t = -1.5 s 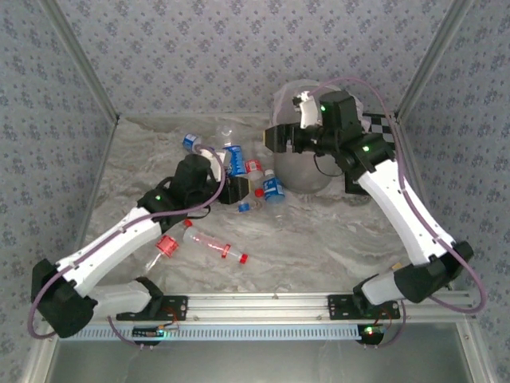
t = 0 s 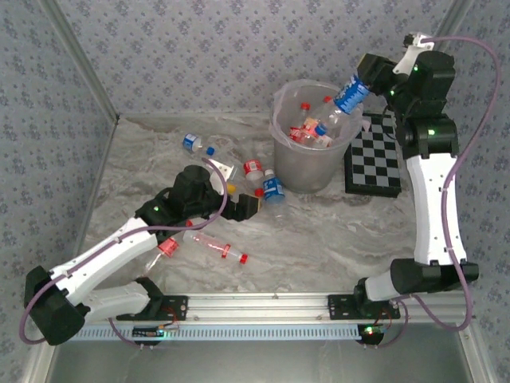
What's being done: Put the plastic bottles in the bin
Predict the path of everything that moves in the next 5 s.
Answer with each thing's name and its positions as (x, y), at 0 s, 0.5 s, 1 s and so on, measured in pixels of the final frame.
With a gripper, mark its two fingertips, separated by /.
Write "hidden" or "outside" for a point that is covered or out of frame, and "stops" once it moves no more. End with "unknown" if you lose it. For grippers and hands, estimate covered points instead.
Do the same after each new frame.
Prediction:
blue-label bottle with blue cap: (344, 105) (335, 123) (326, 142) (329, 145) (328, 146) (328, 146) (327, 146) (327, 146) hidden (328, 146) (328, 146)
red-label cola bottle: (252, 164) (251, 164) (250, 164) (248, 165) (247, 166) (247, 166) (246, 167) (243, 168) (229, 172) (244, 175) (265, 147)
robot's left gripper: (234, 186)/(257, 195) (230, 187)/(254, 192) (232, 192)/(256, 194) (232, 193)/(255, 193) (211, 186)/(234, 178) (210, 176)/(232, 162) (230, 173)/(253, 165) (232, 178)/(245, 174) (220, 182)/(235, 181) (235, 179)/(248, 184) (240, 170)/(253, 177)
robot's right gripper: (367, 59)/(384, 64) (339, 101)/(353, 105) (327, 114)/(346, 120) (348, 100)/(368, 104) (342, 111)/(347, 112) (346, 111)/(370, 114) (336, 147)/(365, 150) (336, 146)/(363, 150) (287, 132)/(307, 131) (245, 134)/(269, 131) (247, 138)/(260, 137)

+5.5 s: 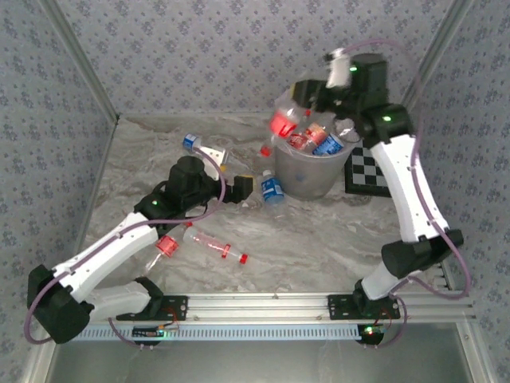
blue-label bottle with blue cap: (328, 146) (328, 146) (328, 146) (326, 149) (322, 152) (318, 153) stops
red-label cola bottle: (286, 119) (319, 91) (305, 110) (299, 126) (298, 137) (299, 142) (299, 142) (299, 142) (299, 142) (299, 142) hidden
slim clear bottle with red cap: (214, 244) (214, 244) (214, 244) (214, 244) (214, 244) (214, 244) (214, 244) (218, 242) (227, 229) (240, 191) (261, 175)
robot's left gripper: (222, 166)/(248, 173) (196, 189)/(221, 186) (193, 199)/(218, 195) (193, 204)/(217, 199) (193, 204)/(217, 199) (191, 216)/(215, 206) (206, 247)/(228, 230) (222, 254)/(239, 238) (236, 239)/(246, 233) (240, 203)/(249, 202) (258, 190)/(264, 193)
robot's right gripper: (295, 89)/(310, 89) (340, 60)/(356, 64) (313, 87)/(327, 90) (304, 105)/(318, 107) (307, 102)/(331, 105) (316, 100)/(329, 101) (322, 107)/(347, 108) (336, 108)/(363, 111) (336, 111)/(361, 114) (304, 135)/(323, 136) (267, 148)/(285, 149)

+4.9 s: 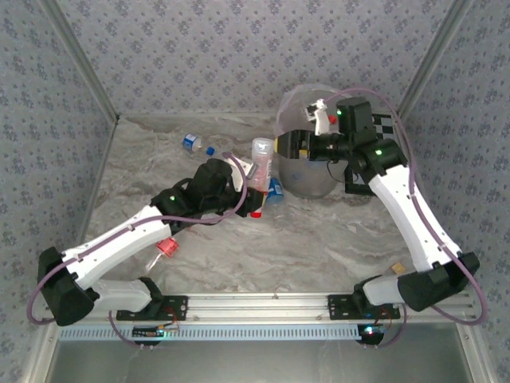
blue-label bottle with blue cap: (318, 153) (318, 153) (318, 153) (316, 156) (313, 158) (311, 160) (308, 163) (305, 165) stops
slim clear bottle with red cap: (260, 175) (265, 177) (292, 139) (295, 138) (299, 138) (303, 137) (299, 136) (297, 135) (295, 135) stops
robot's left gripper: (255, 188)/(262, 191) (258, 192)/(265, 196) (241, 182)/(266, 196) (202, 196)/(229, 196) (202, 198)/(227, 195) (201, 200)/(226, 196) (199, 199)/(224, 194) (198, 201)/(223, 196) (195, 204)/(220, 199) (174, 213)/(203, 203) (163, 217)/(194, 216)
robot's right gripper: (275, 146)/(293, 146) (264, 148)/(273, 148) (297, 110)/(307, 112) (343, 72)/(353, 76) (308, 109)/(320, 111) (297, 119)/(309, 120) (305, 111)/(330, 113) (301, 125)/(310, 125) (298, 119)/(308, 119) (299, 122)/(311, 122) (333, 122)/(353, 124)

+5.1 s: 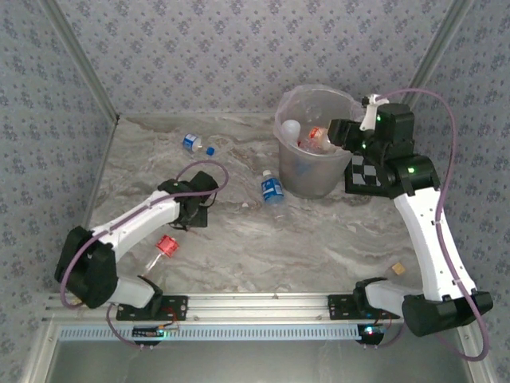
red-label cola bottle: (165, 248) (165, 248) (177, 252) (193, 236) (209, 221) (226, 205) (236, 195) (250, 178) (260, 161) (253, 164) (259, 168)
robot's left gripper: (163, 215)/(193, 215) (167, 223)/(193, 225) (178, 223)/(191, 226) (188, 215)/(195, 216) (200, 179)/(207, 178) (212, 164)/(218, 163) (223, 150)/(228, 148) (208, 157)/(229, 154) (238, 189)/(260, 194) (249, 181)/(259, 184) (249, 185)/(259, 189)
robot's right gripper: (335, 125)/(356, 128) (345, 131)/(365, 135) (348, 131)/(368, 135) (350, 133)/(371, 137) (316, 143)/(330, 142) (257, 183)/(272, 172) (234, 189)/(246, 181) (250, 167)/(258, 165) (254, 158)/(262, 158) (249, 159)/(263, 159) (257, 134)/(274, 132)

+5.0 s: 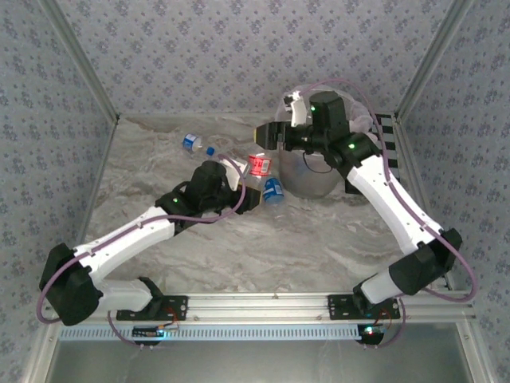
red-label cola bottle: (259, 168) (259, 172) (260, 172) (261, 170) (288, 129) (336, 76) (331, 88) (326, 98) (328, 101) (330, 104) (332, 111)
robot's left gripper: (250, 185)/(259, 189) (248, 188)/(258, 193) (249, 188)/(259, 193) (249, 187)/(258, 192) (227, 171)/(253, 182) (221, 176)/(247, 186) (214, 181)/(241, 189) (213, 180)/(240, 188) (214, 181)/(240, 188) (217, 183)/(243, 189) (223, 183)/(249, 190)
robot's right gripper: (256, 134)/(274, 133) (260, 138)/(275, 136) (264, 140)/(275, 139) (264, 134)/(273, 134) (302, 92)/(309, 91) (356, 42)/(367, 41) (344, 59)/(354, 58) (330, 75)/(340, 73) (341, 60)/(352, 58) (337, 86)/(347, 84) (352, 74)/(364, 72)

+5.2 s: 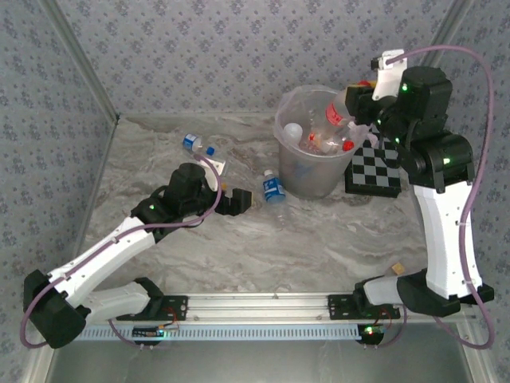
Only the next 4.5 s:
blue-label bottle with blue cap: (304, 166) (304, 166) (302, 166) (301, 166) (301, 166) (300, 166) (293, 165) (287, 164) stops
red-label cola bottle: (300, 147) (300, 147) (299, 145) (299, 145) (299, 146) (299, 146) (290, 145) (282, 144) stops
slim clear bottle with red cap: (292, 138) (292, 137) (288, 130) (288, 131) (288, 132) (288, 132) (279, 132) (271, 133) stops
red-label cola bottle: (334, 116) (333, 117) (321, 105) (324, 109) (326, 114) (328, 119) (318, 119) (309, 120) (311, 119) (315, 119)
translucent bin with liner: (317, 140) (317, 140) (316, 138) (316, 138) (316, 138) (316, 138) (306, 137) (298, 136) stops
robot's left gripper: (224, 184)/(249, 190) (225, 184)/(250, 190) (225, 182)/(250, 188) (224, 184)/(248, 190) (222, 184)/(247, 190) (222, 185)/(247, 190) (222, 186)/(247, 191) (223, 187)/(247, 192) (232, 200)/(258, 199) (248, 210)/(273, 207)
robot's right gripper: (353, 89)/(364, 87) (350, 91)/(361, 90) (339, 77)/(349, 77) (359, 67)/(370, 67) (348, 97)/(357, 98) (340, 99)/(349, 100) (336, 112)/(344, 112) (318, 131)/(336, 130) (330, 111)/(353, 110) (333, 113)/(346, 112)

